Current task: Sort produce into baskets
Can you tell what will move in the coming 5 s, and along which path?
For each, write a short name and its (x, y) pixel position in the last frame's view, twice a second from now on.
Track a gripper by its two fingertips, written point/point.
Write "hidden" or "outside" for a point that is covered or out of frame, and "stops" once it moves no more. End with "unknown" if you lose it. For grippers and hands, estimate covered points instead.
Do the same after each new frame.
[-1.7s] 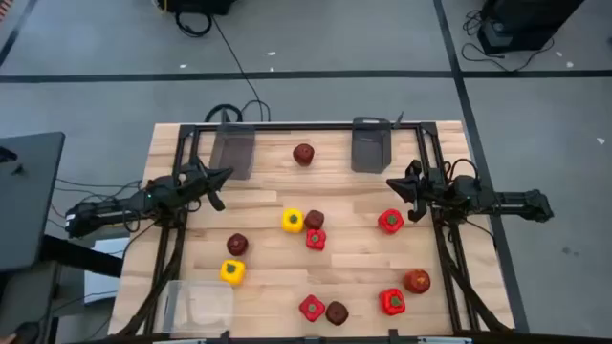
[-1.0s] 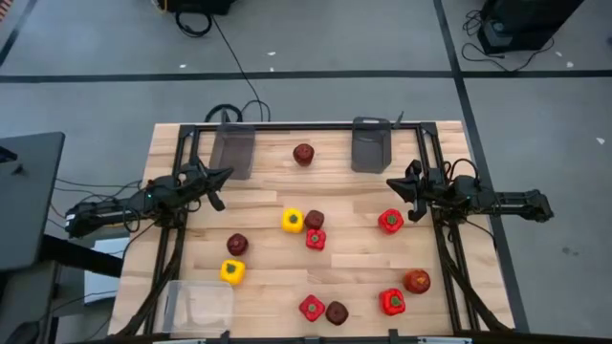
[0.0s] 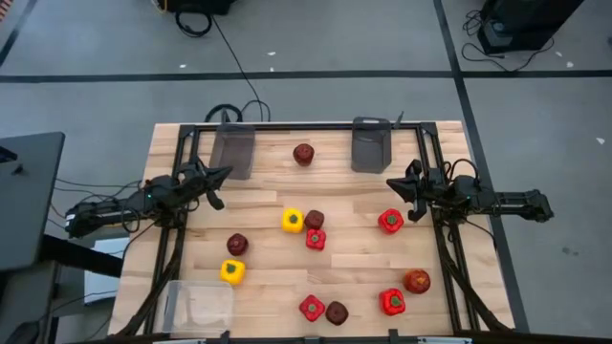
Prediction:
dark red apple: (303, 154) (303, 154) (303, 154) (303, 154) (303, 154) (303, 154) (303, 154) (304, 154) (302, 150) (281, 135) (246, 133)
robot's left gripper: (233, 168)/(233, 168) (234, 170)/(234, 170) (236, 168)/(237, 169) (251, 160)/(256, 167) (273, 141)/(284, 160) (294, 137)/(305, 156) (298, 132)/(310, 150) (300, 141)/(309, 159) (303, 146)/(310, 163) (277, 127)/(287, 144) (235, 128)/(250, 140)
robot's right gripper: (386, 182)/(386, 180) (403, 158)/(403, 157) (377, 160)/(379, 157) (344, 156)/(353, 143) (342, 162)/(355, 147) (346, 176)/(359, 161) (346, 177)/(358, 162) (346, 176)/(358, 161) (344, 176)/(357, 160) (344, 179)/(356, 163) (345, 184)/(356, 169)

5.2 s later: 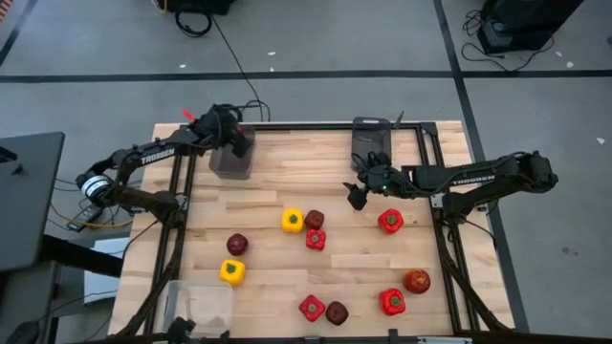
dark red apple: (233, 136) (231, 147) (230, 149) (231, 148) (231, 148) (231, 148) (231, 148) (231, 148) hidden (231, 148) (230, 150)
dark red apple: (314, 220) (314, 220) (314, 220) (314, 220) (313, 218) (313, 216) (313, 214) (313, 198) (287, 160) (240, 137) (239, 140)
yellow bell pepper: (293, 221) (293, 221) (293, 221) (293, 221) (292, 221) (291, 221) (288, 222) (281, 225) stops
robot's left gripper: (227, 127)/(244, 138) (224, 124)/(242, 136) (272, 158)/(276, 179) (303, 198)/(305, 223) (317, 199)/(320, 222) (318, 202)/(322, 224) (315, 203)/(320, 223) (318, 194)/(322, 209) (289, 151)/(298, 164) (245, 128)/(258, 136) (232, 121)/(252, 129)
robot's right gripper: (343, 184)/(354, 169) (336, 179)/(346, 163) (331, 188)/(341, 171) (331, 198)/(338, 180) (332, 198)/(338, 180) (337, 200)/(342, 182) (337, 201)/(342, 182) (341, 206)/(347, 188) stops

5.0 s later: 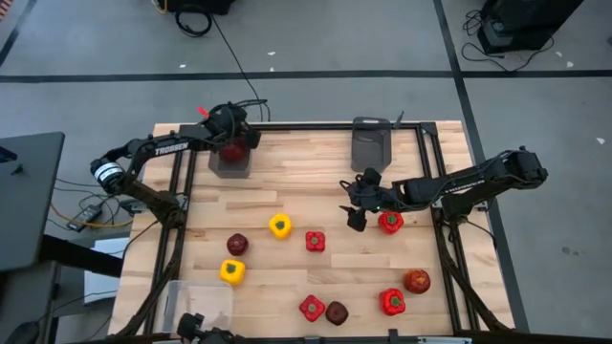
dark red apple: (237, 245) (237, 245) hidden hidden (237, 245) (235, 202) (234, 160) (228, 156) (223, 161) (228, 165) (228, 165)
robot's left gripper: (232, 121)/(252, 129) (250, 148)/(265, 164) (243, 217)/(254, 237) (232, 233)/(243, 254) (232, 230)/(243, 249) (235, 195)/(245, 208) (224, 151)/(236, 164) (219, 147)/(233, 159) (216, 142)/(233, 156) (262, 151)/(274, 170) (297, 173)/(304, 197)
robot's right gripper: (340, 207)/(347, 189) (338, 204)/(345, 186) (336, 203)/(344, 185) (331, 201)/(338, 183) (330, 204)/(337, 185) (330, 206)/(337, 188) (331, 209)/(337, 190) (332, 208)/(338, 190) (342, 206)/(349, 188) (386, 220)/(397, 204) (406, 260)/(414, 243)

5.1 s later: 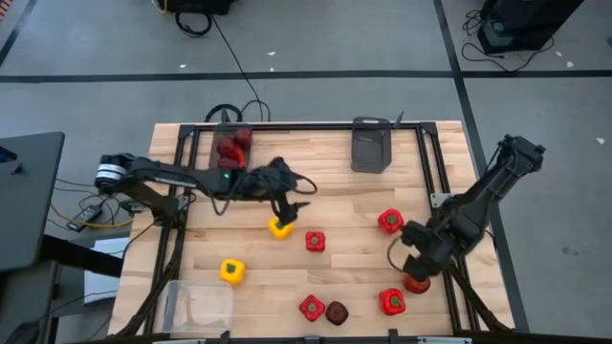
red and yellow apple: (416, 281) (416, 281) (415, 281) (409, 278) (406, 277) (416, 274) (425, 280) (420, 275) (414, 274) (400, 263) (371, 217)
robot's left gripper: (304, 179)/(310, 203) (321, 194)/(325, 219) (322, 197)/(325, 222) (322, 197)/(325, 222) (322, 197)/(325, 222) (322, 197)/(325, 222) (322, 197)/(325, 221) (322, 197)/(325, 221) (320, 196)/(324, 221) (320, 192)/(326, 216) (336, 187)/(341, 211)
robot's right gripper: (410, 267)/(419, 250) (422, 290)/(429, 271) (422, 296)/(425, 274) (409, 289)/(413, 266) (409, 289)/(414, 267) (415, 285)/(420, 266) (436, 292)/(435, 266) (433, 295)/(420, 268) (424, 288)/(413, 263) (408, 273)/(406, 249) (357, 221)/(367, 198)

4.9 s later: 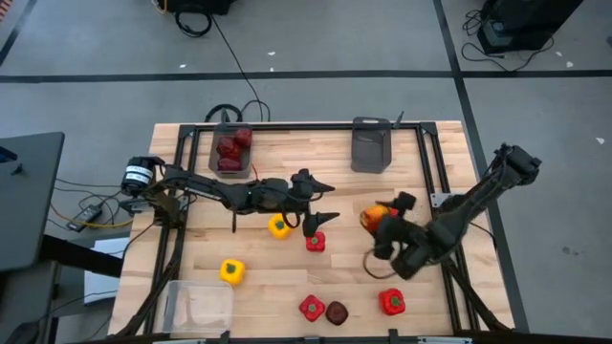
red and yellow apple: (374, 219) (360, 208) (345, 196) (335, 185) (340, 180) (336, 167) (331, 154) (331, 151) (327, 150) (308, 148) (289, 145)
red bell pepper: (312, 308) (312, 308) (312, 308) (312, 308) (312, 308) (312, 308) (312, 308) (310, 306) (305, 300) (302, 297) (299, 295)
robot's left gripper: (334, 188)/(339, 213) (336, 185)/(341, 209) (333, 177)/(340, 198) (321, 162)/(327, 174) (290, 144)/(294, 150) (306, 152)/(314, 166) (325, 143)/(335, 161) (332, 132)/(339, 150) (327, 135)/(334, 152) (317, 142)/(324, 157) (296, 140)/(304, 157)
robot's right gripper: (365, 226)/(375, 202) (340, 208)/(351, 185) (325, 200)/(336, 178) (330, 192)/(344, 170) (331, 199)/(343, 177) (345, 189)/(358, 170) (363, 190)/(376, 171) (365, 194)/(377, 176) (365, 194)/(377, 176) (365, 194)/(377, 176) (368, 205)/(380, 186)

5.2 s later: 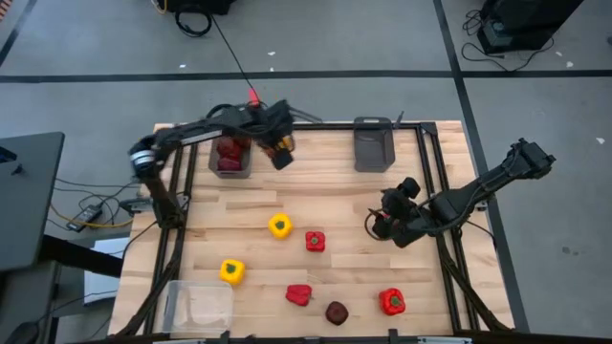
red and yellow apple: (281, 144) hidden hidden hidden (240, 150) stops
robot's left gripper: (274, 137)/(284, 155) (236, 143)/(252, 156) (235, 141)/(252, 154) (261, 154)/(272, 175) (275, 189)/(283, 214) (273, 199)/(280, 222) (277, 185)/(284, 202) (282, 170)/(288, 184) (287, 195)/(291, 210) (279, 213)/(280, 228) (277, 221)/(277, 226)
robot's right gripper: (369, 210)/(381, 192) (363, 217)/(374, 199) (358, 215)/(368, 196) (334, 247)/(340, 225) (328, 238)/(337, 218) (362, 235)/(372, 218) (382, 222)/(388, 207) (369, 201)/(376, 190) (365, 210)/(371, 199) (364, 204)/(370, 193) (362, 201)/(369, 190)

